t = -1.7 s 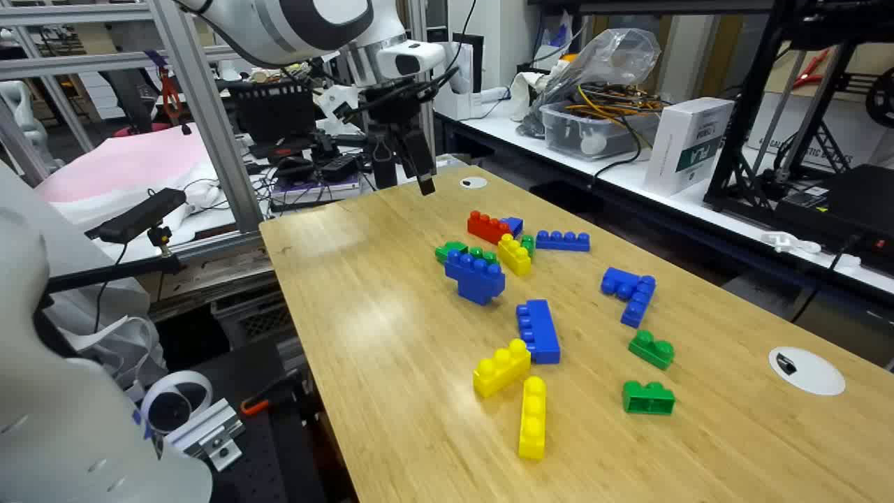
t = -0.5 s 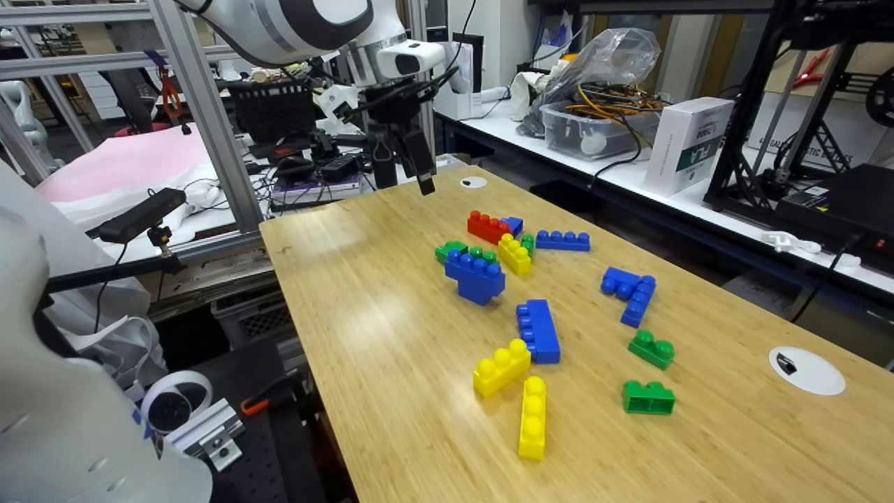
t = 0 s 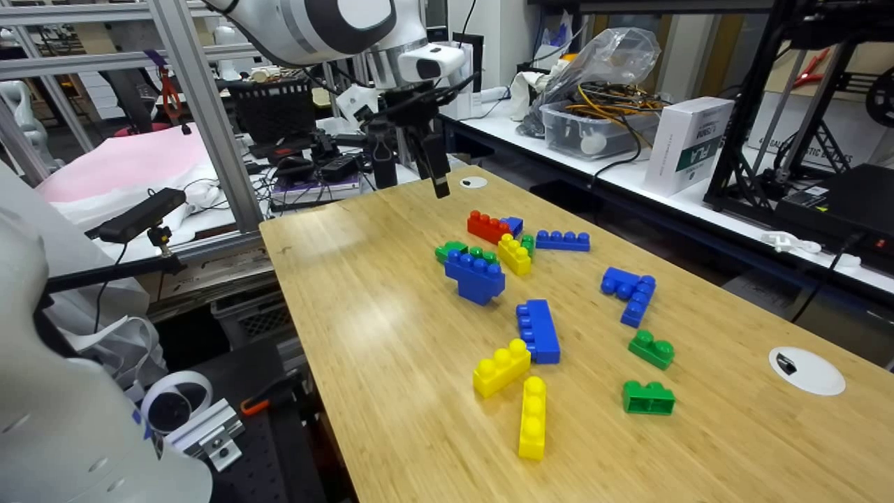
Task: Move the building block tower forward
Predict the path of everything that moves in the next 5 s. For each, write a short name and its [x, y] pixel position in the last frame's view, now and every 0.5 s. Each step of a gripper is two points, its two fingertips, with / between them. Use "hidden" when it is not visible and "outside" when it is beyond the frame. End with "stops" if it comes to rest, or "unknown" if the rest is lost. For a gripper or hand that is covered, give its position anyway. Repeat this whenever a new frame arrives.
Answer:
blue and green block tower: [475, 275] [475, 275] [475, 275] [475, 275] [475, 275] [475, 275] [474, 276] [469, 280] [461, 286] [455, 292] [455, 293]
gripper: [445, 193]/[427, 177] [490, 178]/[468, 162] [534, 195]/[509, 179] [532, 219]/[505, 205] [523, 243]/[503, 234] [504, 251]/[500, 249] [495, 253]/[494, 253] [483, 261]/[483, 260] [478, 264]/[477, 264] [474, 272]/[474, 271] [495, 258]/[495, 258]

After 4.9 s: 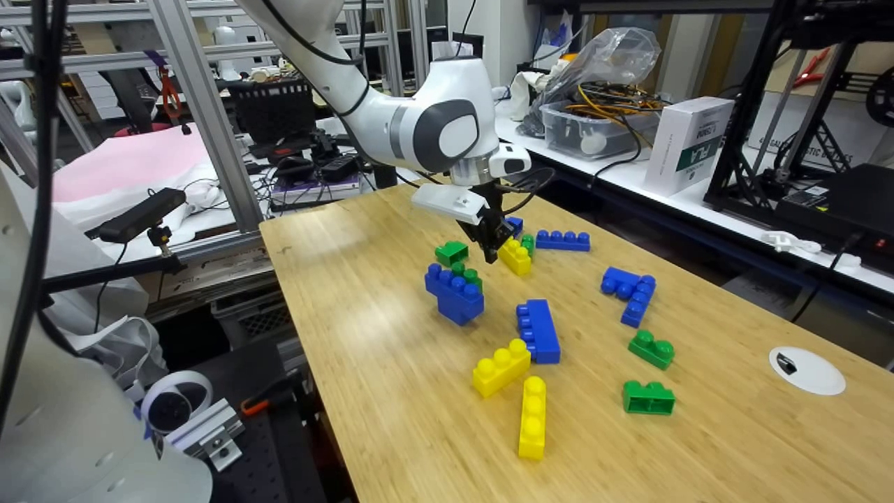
gripper: [492, 260]/[491, 260] [510, 261]/[510, 261] [509, 283]/[509, 283] [502, 297]/[502, 297] [487, 300]/[486, 300] [469, 305]/[469, 305] [456, 305]/[456, 304] [440, 285]/[440, 285] [435, 280]/[435, 280] [479, 241]/[478, 241] [518, 263]/[518, 262]

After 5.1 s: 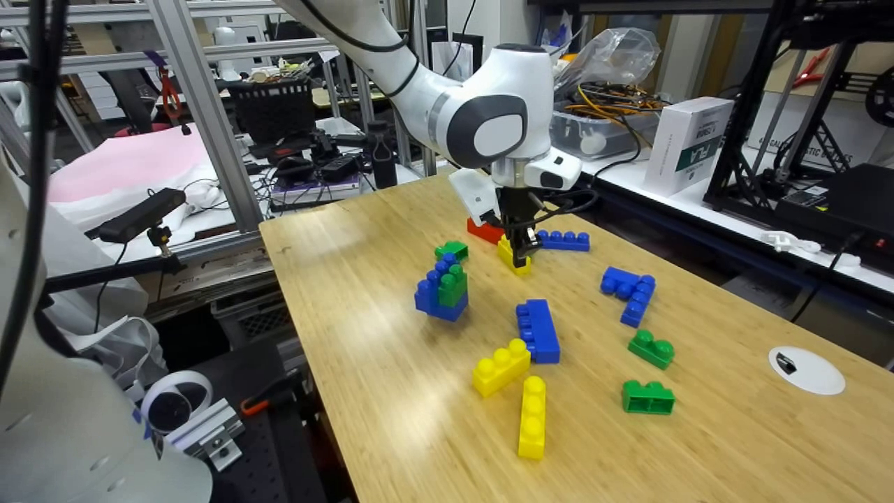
blue and green block tower: [443, 291] [443, 291] [443, 291] [443, 291] [437, 290] [431, 289] [422, 285] [416, 282] stops
gripper: [520, 265]/[520, 264] [508, 267]/[508, 267] [491, 278]/[491, 278] [469, 281]/[469, 281] [453, 280]/[453, 280] [446, 279]/[446, 279] [437, 274]/[437, 274] [432, 271]/[431, 271] [427, 269]/[427, 268] [433, 271]/[433, 270] [459, 261]/[457, 257]

